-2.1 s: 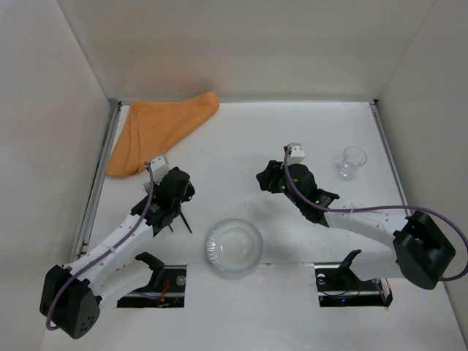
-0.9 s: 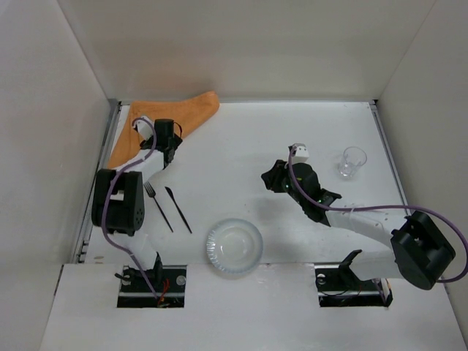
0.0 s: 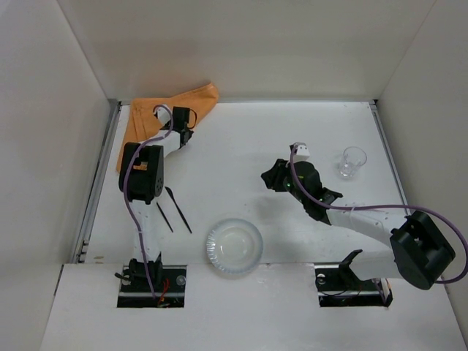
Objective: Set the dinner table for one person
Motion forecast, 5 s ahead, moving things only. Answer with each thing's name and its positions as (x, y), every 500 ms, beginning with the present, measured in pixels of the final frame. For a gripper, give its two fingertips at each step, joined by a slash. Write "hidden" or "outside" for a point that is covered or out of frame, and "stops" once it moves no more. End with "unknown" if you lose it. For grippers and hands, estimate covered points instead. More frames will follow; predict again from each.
orange cloth placemat: (161, 124) (161, 124) (161, 124) (164, 125) (198, 136) (209, 141) (211, 142) stops
black fork: (159, 206) (159, 206) (159, 206) (159, 207) (164, 213) stops
robot's left gripper: (184, 138)/(186, 136) (230, 146)/(234, 144) (174, 134)/(184, 126) (185, 134)/(187, 133) (223, 141)/(225, 140) (244, 149)/(247, 148) (241, 149)/(250, 146) (183, 135)/(191, 128) (177, 142)/(184, 136) (183, 140)/(190, 133) (190, 138)/(192, 135)

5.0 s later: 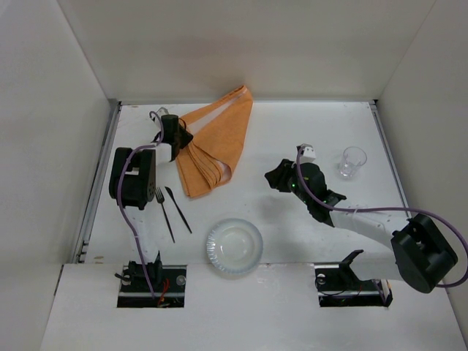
orange cloth placemat: (213, 142) (223, 145) (237, 152) (253, 156) (254, 156) (253, 156) (246, 159) (244, 160) (244, 160) (244, 160) (249, 167)
robot's left gripper: (190, 138)/(192, 135) (217, 128)/(219, 126) (280, 138)/(283, 137) (277, 160)/(288, 160) (207, 187)/(218, 182) (210, 200)/(214, 198) (193, 197)/(195, 195) (180, 197)/(187, 192) (183, 199)/(191, 195) (189, 196)/(192, 195) (189, 199)/(192, 197)
robot's right gripper: (266, 174)/(273, 175) (270, 170)/(277, 171) (312, 160)/(318, 165) (318, 165)/(321, 168) (309, 169)/(314, 173) (304, 169)/(312, 174) (302, 169)/(310, 174) (302, 176)/(310, 183) (300, 185)/(308, 192) (300, 185)/(300, 185) (302, 198)/(302, 198)

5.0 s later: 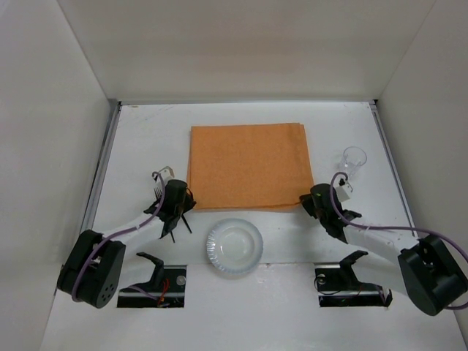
white plate: (235, 246) (235, 246) (235, 246) (235, 246) (235, 246) (235, 219) (236, 192) (243, 170) (247, 171) stops
robot's left gripper: (189, 199)/(192, 197) (188, 202)/(191, 200) (180, 200)/(187, 196) (192, 189)/(200, 185) (197, 185)/(205, 182) (196, 183)/(203, 180) (184, 176)/(192, 172) (187, 180)/(195, 175) (190, 180)/(198, 176) (190, 181)/(198, 176) (193, 182)/(201, 178)
robot's right gripper: (302, 198)/(302, 198) (302, 201)/(304, 202) (303, 199)/(311, 206) (264, 222)/(275, 221) (249, 244)/(259, 241) (247, 240)/(248, 240) (252, 195)/(253, 195) (259, 171)/(260, 172) (262, 173)/(262, 174) (264, 171)/(272, 177) (311, 157)/(311, 158)

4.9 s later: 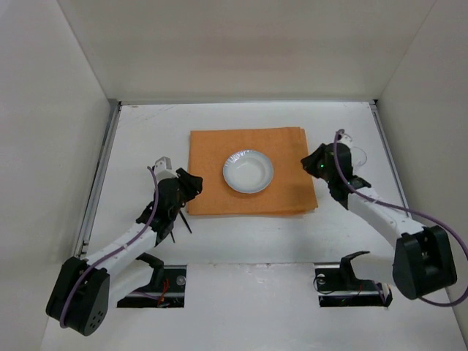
clear drinking glass: (352, 162) (352, 162) (350, 159) (334, 142) (289, 133) (287, 133) stops
black knife: (178, 209) (178, 209) (178, 209) (178, 209) (178, 209) (178, 209) (178, 209) (178, 209) (178, 209) (178, 209) (207, 193)
robot's left gripper: (192, 182)/(201, 178) (199, 184)/(207, 180) (199, 185)/(208, 181) (199, 185)/(207, 181) (197, 184)/(205, 180) (196, 184)/(204, 180) (187, 185)/(196, 181) (172, 202)/(180, 199) (176, 210)/(183, 207) (177, 211)/(180, 210) (175, 200)/(178, 198)
robot's right gripper: (303, 160)/(304, 160) (367, 156)/(374, 164) (365, 166)/(365, 166) (344, 139)/(344, 139) (302, 132)/(302, 132) (298, 131)/(298, 131) (298, 130)/(310, 133) (295, 162)/(296, 162) (283, 177)/(286, 177) (281, 175)/(285, 176) (284, 173)/(295, 175)

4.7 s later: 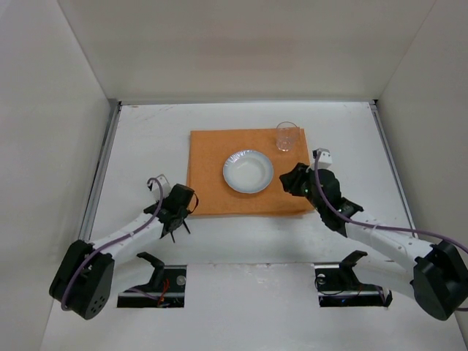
black knife: (178, 210) (230, 181) (266, 170) (286, 172) stops
black fork: (165, 214) (165, 214) (165, 214) (165, 214) (165, 214) (165, 214) (165, 214) (165, 214) (170, 205) (192, 185) (211, 175)
robot's left gripper: (176, 211)/(179, 210) (207, 180)/(210, 179) (282, 169)/(285, 168) (286, 174)/(288, 174) (285, 178)/(290, 177) (277, 170)/(283, 169) (179, 197)/(185, 193) (161, 215)/(166, 210) (165, 211)/(167, 209) (195, 172)/(198, 171) (211, 172)/(213, 172)
robot's right gripper: (281, 176)/(287, 176) (298, 168)/(310, 173) (318, 167)/(328, 175) (316, 168)/(327, 176) (317, 168)/(327, 176) (320, 172)/(323, 173) (315, 173)/(318, 175) (309, 174)/(314, 177) stops

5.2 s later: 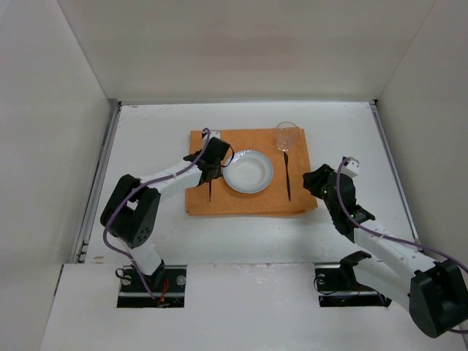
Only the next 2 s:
robot's left gripper: (210, 171)/(212, 171) (207, 174)/(212, 174) (201, 170)/(210, 168) (161, 190)/(171, 184) (159, 199)/(166, 192)
robot's right gripper: (305, 174)/(313, 178) (303, 175)/(312, 179) (305, 175)/(310, 178) (309, 171)/(317, 176) (317, 171)/(326, 178)

